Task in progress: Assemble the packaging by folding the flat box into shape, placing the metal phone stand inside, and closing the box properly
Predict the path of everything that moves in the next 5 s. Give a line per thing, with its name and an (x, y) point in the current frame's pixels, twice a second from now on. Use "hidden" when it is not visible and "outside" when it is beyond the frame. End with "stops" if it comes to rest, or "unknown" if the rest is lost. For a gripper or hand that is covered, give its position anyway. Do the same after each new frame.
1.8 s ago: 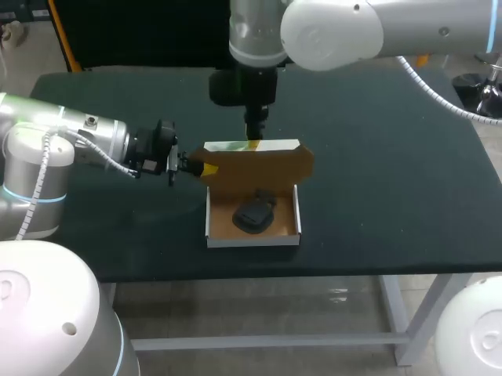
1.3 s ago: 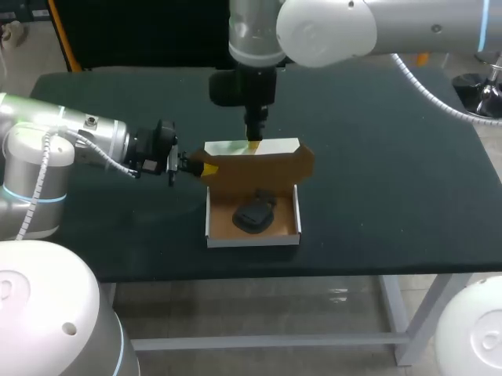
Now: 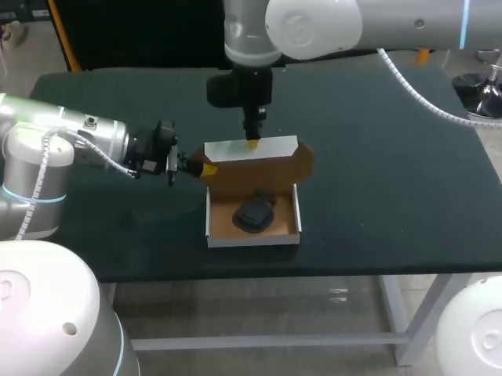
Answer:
white cardboard box: (253, 191) (253, 191) (253, 191) (253, 191) (253, 191) (253, 190) (253, 194) (254, 199) (254, 204) (254, 205) (256, 209)
robot's left gripper: (210, 167) (211, 166) (211, 166) (211, 166) (211, 166) (210, 165) (211, 171) (212, 179) (212, 180) (212, 180) (213, 185)
robot's right gripper: (251, 140) (251, 142) (250, 138) (253, 118) (258, 113) (265, 112) (271, 112) (276, 120) (277, 121) (277, 122) (286, 126)

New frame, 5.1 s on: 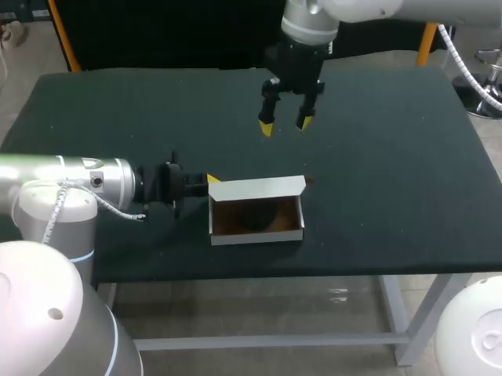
robot's left gripper: (213, 185) (214, 189) (213, 191) (213, 193) (213, 195) (213, 195) (212, 196) (208, 198) (196, 201) (170, 196) (174, 184)
robot's right gripper: (287, 127) (291, 134) (291, 136) (296, 148) (298, 171) (299, 178) (301, 182) (302, 185) (304, 186) stops

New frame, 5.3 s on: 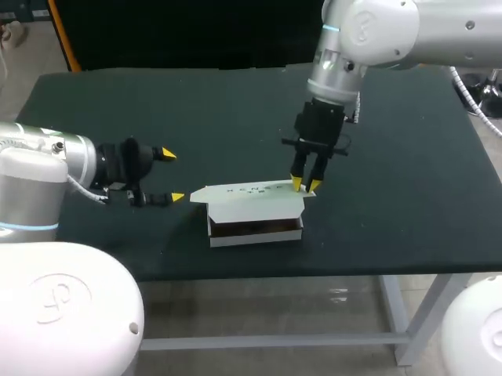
robot's left gripper: (172, 176) (166, 149) (183, 141) (191, 143) (193, 148) (196, 150) (205, 167) (206, 183) (208, 194) (207, 199) (207, 202)
robot's right gripper: (306, 187) (305, 188) (304, 189) (304, 189) (305, 190) (304, 189) (304, 190) (304, 190) (303, 194) (304, 197) (305, 201)

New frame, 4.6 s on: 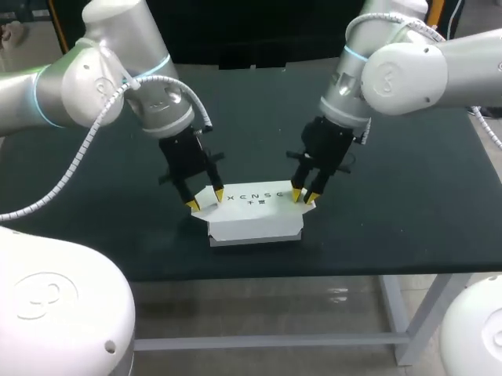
robot's left gripper: (206, 200) (208, 202) (208, 202) (209, 202) (209, 202) (208, 205) (206, 206) (205, 208) (204, 211) (208, 213) (210, 212)
robot's right gripper: (304, 198) (306, 200) (307, 200) (307, 200) (307, 199) (305, 200) (305, 200) (305, 205) stops

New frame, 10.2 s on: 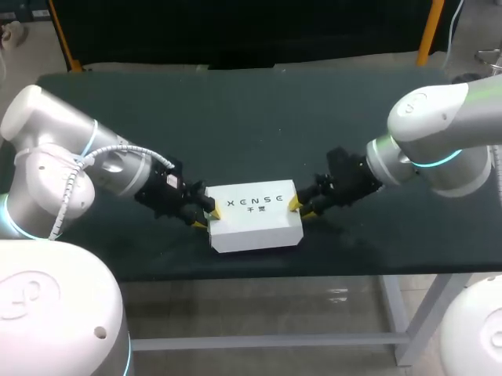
robot's left gripper: (208, 217) (208, 216) (210, 213) (211, 212) (212, 211) (213, 208) (213, 205) (213, 202) (214, 200) stops
robot's right gripper: (301, 210) (301, 209) (300, 208) (301, 205) (302, 202) (301, 199) (301, 197) (301, 195) (301, 193) stops

